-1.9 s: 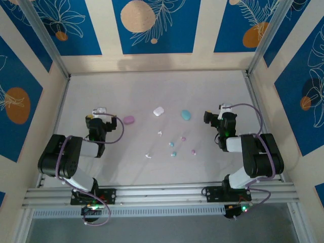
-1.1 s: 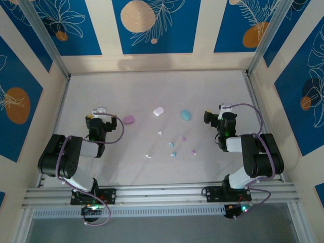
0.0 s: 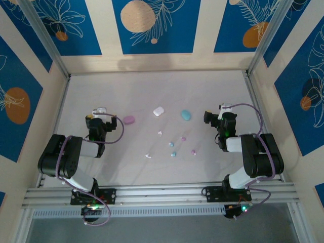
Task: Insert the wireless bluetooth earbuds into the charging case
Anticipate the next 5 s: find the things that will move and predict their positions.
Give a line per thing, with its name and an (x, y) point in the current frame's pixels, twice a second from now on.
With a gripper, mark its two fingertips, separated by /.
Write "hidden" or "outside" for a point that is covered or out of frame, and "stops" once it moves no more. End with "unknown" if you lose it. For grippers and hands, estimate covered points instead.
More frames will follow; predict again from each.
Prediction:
blue charging case: (186, 115) (186, 115) (186, 115) (186, 115) (186, 115) (186, 115) (186, 115) (184, 115) (182, 115) (181, 116) (172, 111)
robot's left gripper: (93, 115)/(111, 115) (93, 115)/(111, 115) (93, 115)/(111, 115) (92, 120)/(110, 119) (87, 107)/(106, 104) (116, 122)/(129, 120) (124, 127)/(137, 124) (125, 127)/(138, 125) (126, 126)/(139, 124) (131, 126)/(142, 123) (145, 118)/(151, 114)
robot's right gripper: (209, 111)/(226, 113) (207, 112)/(223, 113) (207, 110)/(224, 111) (199, 112)/(211, 113) (183, 115)/(192, 115) (181, 115)/(191, 115) (181, 118)/(189, 116) (178, 112)/(187, 109) (177, 116)/(185, 113) (178, 117)/(183, 114) (169, 115)/(172, 109)

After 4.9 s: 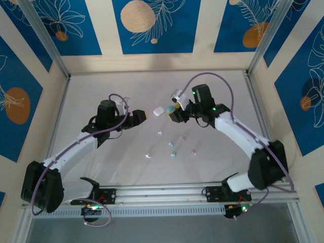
blue charging case: (172, 111) (171, 113) (171, 113) (171, 111) (171, 109) (172, 106) stops
robot's left gripper: (141, 119)/(148, 116) (162, 113)/(167, 111) (168, 115)/(172, 113) (169, 115)/(170, 115) (168, 110)/(169, 109) (169, 107)/(170, 105) (169, 105)/(170, 104) (169, 105)/(170, 103) (169, 105)/(169, 103) (164, 109)/(168, 105) (153, 104)/(159, 118)
robot's right gripper: (170, 114)/(173, 109) (169, 119)/(171, 111) (168, 119)/(170, 112) (167, 120)/(169, 113) (179, 118)/(182, 106) (173, 113)/(176, 101) (172, 111)/(175, 100) (171, 111)/(175, 99) (172, 109)/(173, 102) (174, 109)/(175, 103) (175, 110)/(175, 104)

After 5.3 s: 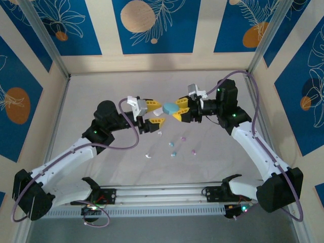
robot's left gripper: (161, 106)/(165, 118) (165, 105)/(168, 117) (166, 104)/(169, 114) stops

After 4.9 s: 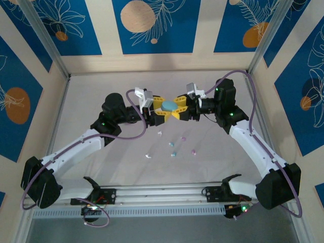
robot's right gripper: (171, 112)/(171, 105) (172, 111)/(172, 105) (173, 112)/(172, 106) (174, 111)/(174, 105) (175, 111)/(175, 105) (175, 110)/(175, 104) (176, 110)/(175, 104) (176, 110)/(176, 104) (176, 110)/(176, 104) (176, 110)/(176, 102) (178, 107)/(179, 98)

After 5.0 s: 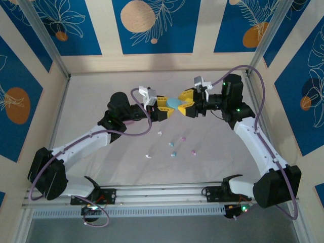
blue charging case: (174, 103) (174, 102) (174, 103) (171, 103) (165, 106) (155, 109) (152, 110) stops
robot's left gripper: (172, 104)/(174, 109) (172, 103)/(173, 108) (172, 105)/(173, 110) (171, 107)/(172, 112) (163, 109)/(166, 114) (154, 112)/(156, 117) (150, 113)/(153, 118) stops
robot's right gripper: (178, 107)/(179, 98) (175, 109)/(176, 99) (177, 101)/(179, 93) (177, 93)/(180, 88) (197, 84)/(201, 85) (177, 130)/(182, 132) (172, 153)/(177, 153) (174, 153)/(179, 155) (173, 151)/(177, 153) (171, 154)/(175, 155) (168, 152)/(172, 153)

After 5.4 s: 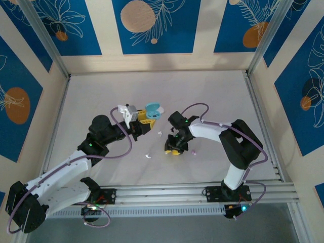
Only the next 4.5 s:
blue charging case: (153, 111) (151, 110) (150, 110) (150, 110) (149, 110) (149, 110) (151, 109) (155, 108) (160, 109) (161, 110)
blue earbud: (170, 152) (168, 152) (166, 151) (166, 151) (166, 151) (166, 151) (177, 130) (183, 117) (180, 114) (172, 114)
robot's left gripper: (151, 114)/(154, 119) (150, 114)/(153, 119) (149, 113)/(152, 118) (149, 113)/(152, 118) (148, 113)/(151, 118) (148, 113)/(151, 118) (147, 112)/(151, 116) (154, 111)/(157, 116) (158, 112)/(161, 117) (159, 112)/(162, 117)
robot's right gripper: (167, 152)/(173, 153) (165, 150)/(171, 152) (163, 149)/(168, 150) (163, 149)/(167, 149) (163, 150)/(167, 150) (164, 150)/(167, 150) (173, 127)/(175, 128) (182, 112)/(182, 113) (178, 110)/(179, 112) (170, 110)/(171, 111)

